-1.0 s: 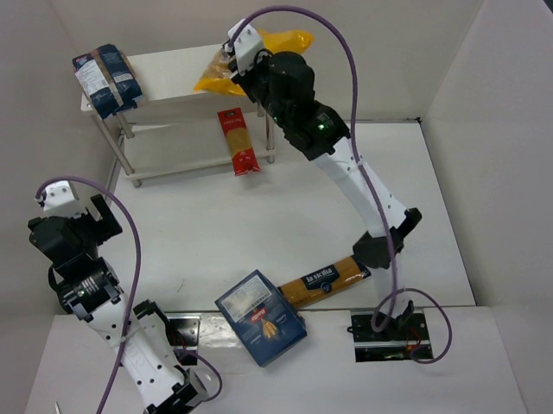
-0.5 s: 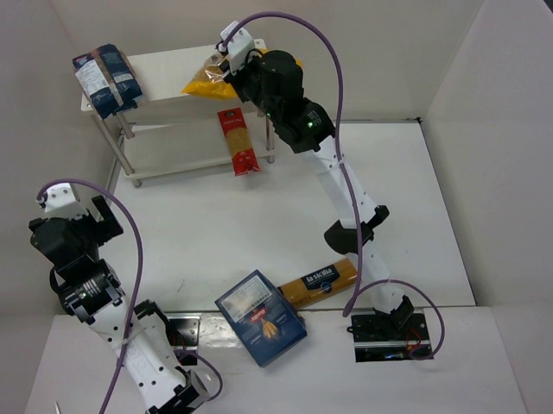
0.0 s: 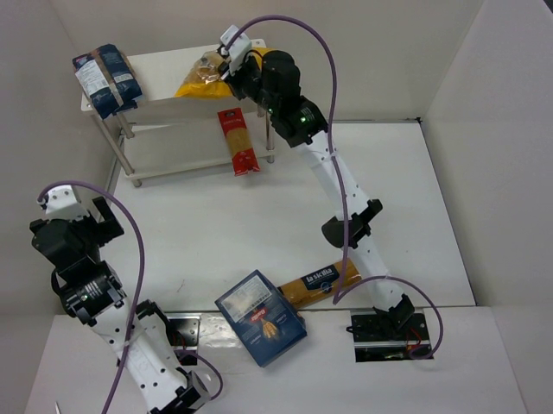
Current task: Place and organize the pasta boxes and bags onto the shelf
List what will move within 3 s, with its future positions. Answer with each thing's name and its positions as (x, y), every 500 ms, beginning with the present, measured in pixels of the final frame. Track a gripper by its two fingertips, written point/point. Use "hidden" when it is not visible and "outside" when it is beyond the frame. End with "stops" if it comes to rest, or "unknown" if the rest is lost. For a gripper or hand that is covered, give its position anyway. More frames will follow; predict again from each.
robot's right gripper: (219, 69)/(224, 63) (213, 71)/(218, 64) (207, 77)/(213, 66) (206, 86)/(223, 54) (220, 83)/(240, 52) (247, 74)/(273, 47) (314, 86)/(342, 67)

